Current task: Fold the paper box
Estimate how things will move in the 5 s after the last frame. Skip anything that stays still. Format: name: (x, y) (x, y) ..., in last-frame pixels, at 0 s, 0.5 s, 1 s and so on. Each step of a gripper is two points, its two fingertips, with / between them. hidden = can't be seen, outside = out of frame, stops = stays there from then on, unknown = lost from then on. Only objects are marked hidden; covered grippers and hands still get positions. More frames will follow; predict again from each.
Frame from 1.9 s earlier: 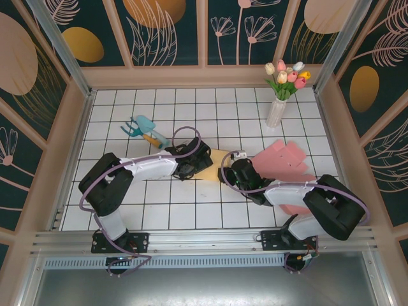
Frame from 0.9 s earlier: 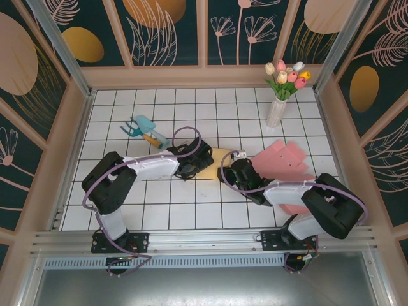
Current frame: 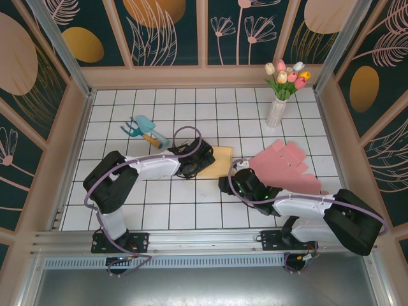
yellow paper box: (214, 163) (214, 163) (214, 163) (214, 163) (214, 162) (214, 162) (214, 161) (214, 160) (212, 156) stops
robot's right gripper: (221, 178)/(232, 177) (223, 175)/(234, 174) (222, 176)/(234, 175) (221, 176)/(231, 174) (222, 176)/(231, 175) (224, 176)/(231, 175) (226, 175)/(232, 174) (227, 174)/(233, 173) (224, 167)/(231, 167) stops

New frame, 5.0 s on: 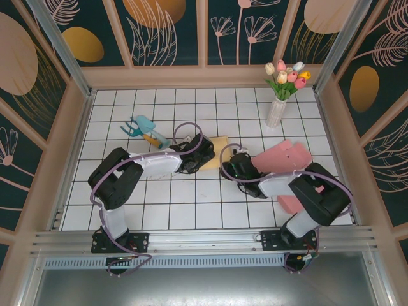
robot's left gripper: (194, 165)/(208, 154) (195, 164)/(209, 154) (195, 163)/(208, 153) (191, 162)/(207, 154) (194, 126)/(210, 127) (198, 135)/(210, 135) (209, 137)/(218, 136) (205, 142)/(215, 139) (192, 156)/(202, 152) (198, 164)/(207, 162) (199, 155)/(209, 152)
robot's right gripper: (224, 166)/(232, 166) (226, 167)/(227, 167) (223, 159)/(225, 159) (226, 156)/(227, 157) (227, 155)/(228, 155) (233, 155)/(234, 155) (229, 150)/(229, 150) (232, 152)/(232, 152) (229, 172)/(229, 172) (225, 181)/(225, 181) (217, 178)/(217, 178)

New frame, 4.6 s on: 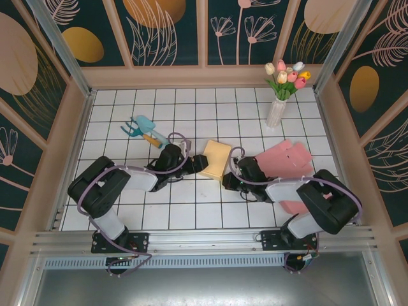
yellow paper box: (214, 161) (215, 159) (215, 157) (220, 150) (228, 138) (235, 126) (239, 122) stops
pink cardboard box blank: (288, 177) (288, 177) (288, 177) (288, 177) (288, 177) (288, 177) (288, 177) (288, 177) (288, 177) (276, 177) (253, 177)
robot's left gripper: (199, 164)/(208, 161) (197, 154)/(207, 150) (181, 167)/(195, 162) (197, 169)/(209, 163) (206, 155)/(219, 150) (215, 124)/(228, 119) (218, 120)/(233, 117) (185, 136)/(201, 133) (145, 166)/(164, 161) (142, 175)/(161, 170) (144, 174)/(159, 168)
robot's right gripper: (223, 180)/(223, 180) (218, 176)/(219, 176) (221, 148)/(233, 146) (226, 144)/(237, 142) (230, 141)/(240, 140) (240, 124)/(251, 125) (250, 123)/(263, 124) (244, 149)/(257, 149) (241, 175)/(253, 175) (250, 175)/(251, 175) (209, 167)/(214, 166)

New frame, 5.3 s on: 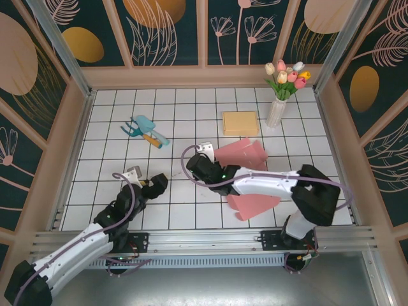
pink cardboard box blank: (244, 177) (240, 176) (235, 175) (231, 175) (225, 174) (219, 174) (214, 176) stops
robot's left gripper: (149, 181)/(164, 175) (176, 180)/(192, 177) (196, 174)/(208, 172) (196, 157)/(196, 157) (185, 144)/(185, 144) (186, 160)/(187, 160) (185, 161)/(186, 161) (185, 160)/(186, 161) (184, 160)/(184, 160) (183, 159)/(183, 160) (177, 153)/(181, 156)
robot's right gripper: (196, 163)/(206, 161) (240, 158)/(253, 156) (240, 159)/(255, 156) (231, 155)/(244, 149) (220, 128)/(230, 113) (234, 136)/(238, 121) (233, 149)/(234, 134) (239, 149)/(241, 134) (235, 158)/(236, 144) (235, 156)/(236, 147) (236, 151)/(236, 150)

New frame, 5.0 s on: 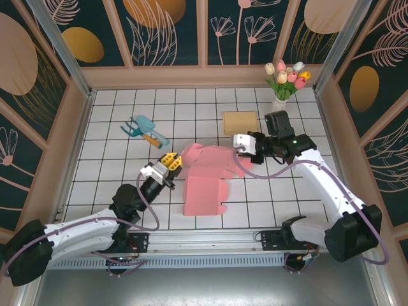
pink cardboard box blank: (211, 176) (215, 170) (219, 175) (220, 179) (221, 184) (228, 181) (223, 176) (222, 174) (221, 173) (217, 170) (217, 175)
robot's left gripper: (178, 154)/(181, 157) (178, 152)/(180, 153) (206, 159)/(207, 159) (192, 146)/(193, 146) (191, 143)/(192, 143) (206, 150)/(206, 150) (195, 146)/(196, 146) (202, 167)/(202, 167) (190, 154)/(190, 154) (202, 147)/(203, 147) (195, 157)/(196, 157)

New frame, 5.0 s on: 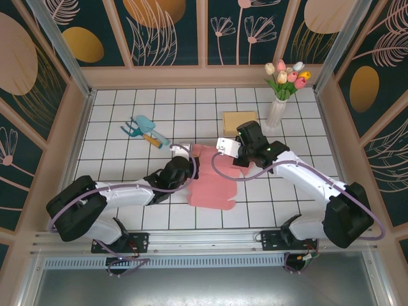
robot's left gripper: (196, 157)/(197, 157) (186, 161)/(193, 161) (182, 160)/(189, 160) (201, 164)/(205, 163) (187, 165)/(191, 165) (156, 171)/(160, 171) (168, 171)/(174, 172) (176, 165)/(184, 167) (183, 165)/(191, 168) (186, 164)/(194, 168) (194, 166)/(198, 168)

